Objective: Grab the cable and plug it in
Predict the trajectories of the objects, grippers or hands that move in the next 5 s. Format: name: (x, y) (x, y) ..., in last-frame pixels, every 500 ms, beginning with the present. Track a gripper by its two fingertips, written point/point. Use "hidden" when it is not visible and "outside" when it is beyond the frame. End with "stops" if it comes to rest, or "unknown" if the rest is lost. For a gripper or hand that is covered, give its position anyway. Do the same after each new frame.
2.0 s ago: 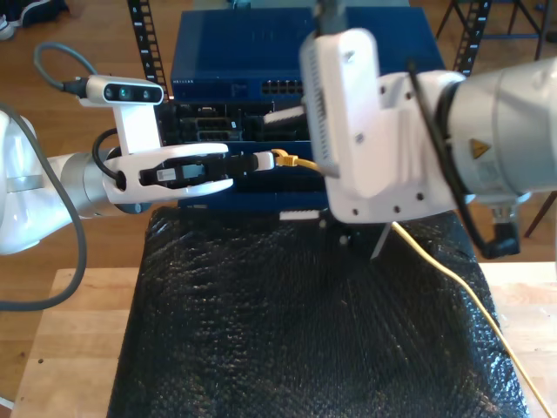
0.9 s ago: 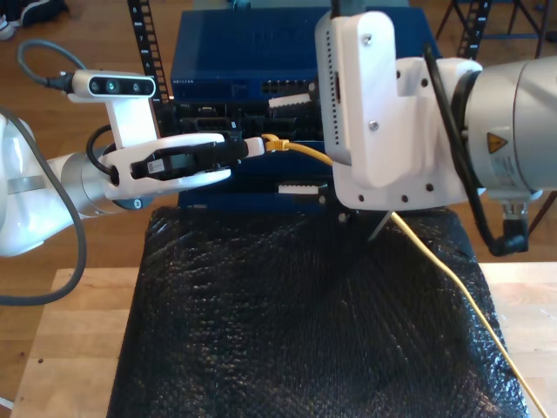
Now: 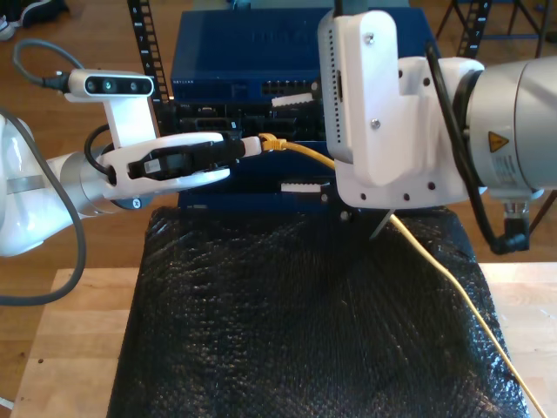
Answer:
yellow ethernet cable: (416, 243) (409, 239) (411, 233) (411, 233) (411, 237) (414, 241) (414, 241) (414, 243) (413, 245) stops
robot's left gripper: (260, 153)/(254, 153) (250, 146)/(244, 147) (249, 146)/(243, 146) (250, 147)/(243, 147) (254, 149)/(247, 149) (259, 151)/(252, 152) (258, 151)/(252, 152) (259, 153)/(253, 153) (259, 156)/(253, 156) (259, 156)/(253, 156) (265, 160)/(258, 160)
robot's right gripper: (296, 182)/(288, 109) (297, 182)/(289, 109) (308, 175)/(302, 103) (309, 175)/(303, 103) (307, 175)/(301, 103) (304, 176)/(298, 104) (292, 182)/(284, 113) (290, 175)/(284, 119) (289, 173)/(283, 124) (288, 173)/(283, 126) (286, 170)/(282, 131)

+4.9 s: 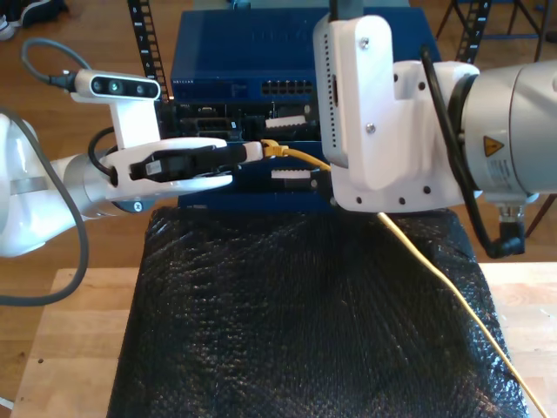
yellow ethernet cable: (413, 248) (415, 246) (418, 244) (423, 242) (427, 243) (427, 245) (439, 238) (458, 228) (477, 218) (479, 229) (469, 255)
robot's left gripper: (261, 159)/(255, 159) (265, 160)/(258, 160) (265, 160)/(258, 160) (265, 160)/(258, 160) (265, 162)/(259, 162) (272, 164)/(240, 163) (261, 150)/(211, 150) (216, 135)/(188, 141) (144, 169)/(128, 185) (84, 228)/(72, 266) (34, 282)/(11, 332)
robot's right gripper: (287, 171)/(282, 128) (287, 170)/(282, 134) (285, 168)/(282, 138) (284, 165)/(281, 143) (283, 167)/(281, 153) (282, 168)/(281, 156) (283, 166)/(282, 154) (334, 130)/(335, 119) (367, 115)/(368, 104) (391, 146)/(392, 138) (388, 219)/(388, 211)

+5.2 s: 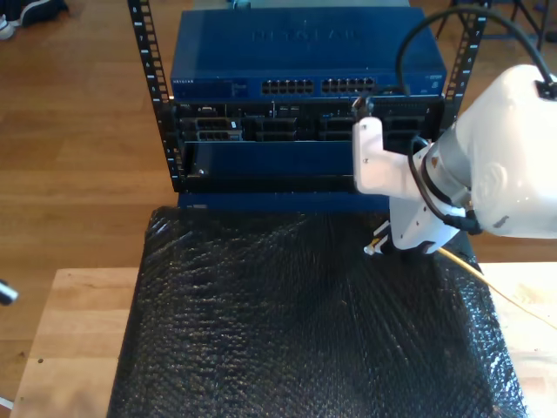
yellow ethernet cable: (466, 266) (469, 264) (471, 262) (470, 261) (468, 248) (467, 229) (461, 236) (454, 251) (458, 263) (463, 272) (467, 279)
robot's left gripper: (4, 301)/outside outside outside outside outside outside outside stops
robot's right gripper: (392, 247)/(391, 240) (398, 245)/(398, 238) (400, 244)/(400, 237) (400, 245)/(400, 239) (398, 222)/(398, 215) (394, 176)/(395, 169) (361, 195)/(361, 188) (343, 173)/(344, 166) (355, 189)/(356, 182) (364, 183)/(365, 176) (367, 188)/(369, 181)

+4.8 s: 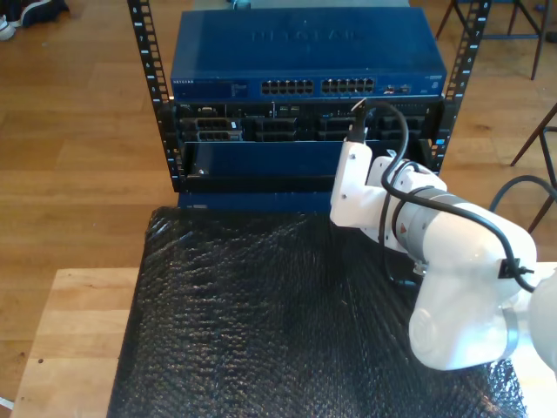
yellow ethernet cable: (466, 276) (470, 284) (470, 284) (470, 275) (466, 266) hidden hidden hidden hidden (459, 239) (454, 239)
robot's right gripper: (364, 184)/(366, 177) (371, 190)/(372, 183) (371, 184)/(372, 177) (382, 162)/(383, 155) (375, 151)/(377, 144) (362, 120)/(364, 114) (387, 107)/(389, 101) (412, 112)/(414, 107) (400, 101)/(402, 97) (386, 98)/(388, 93) (386, 106)/(388, 101)

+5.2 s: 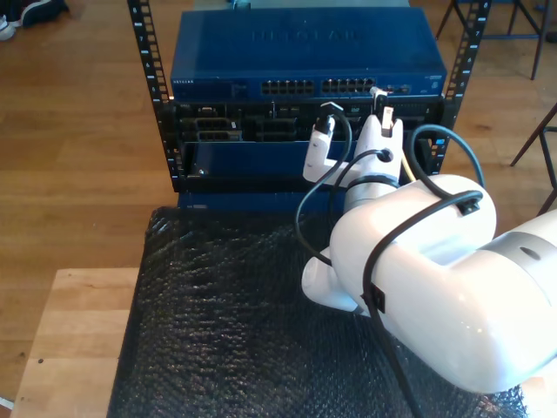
yellow ethernet cable: (453, 239) (447, 233) (447, 233) (447, 233) (447, 233) (447, 233) (446, 232) stops
robot's right gripper: (382, 105)/(384, 100) (376, 101)/(377, 97) (381, 100)/(383, 95) (380, 102)/(381, 98) (379, 103)/(381, 98) (379, 104)/(381, 99) (377, 100)/(379, 95) (376, 99)/(378, 95) stops

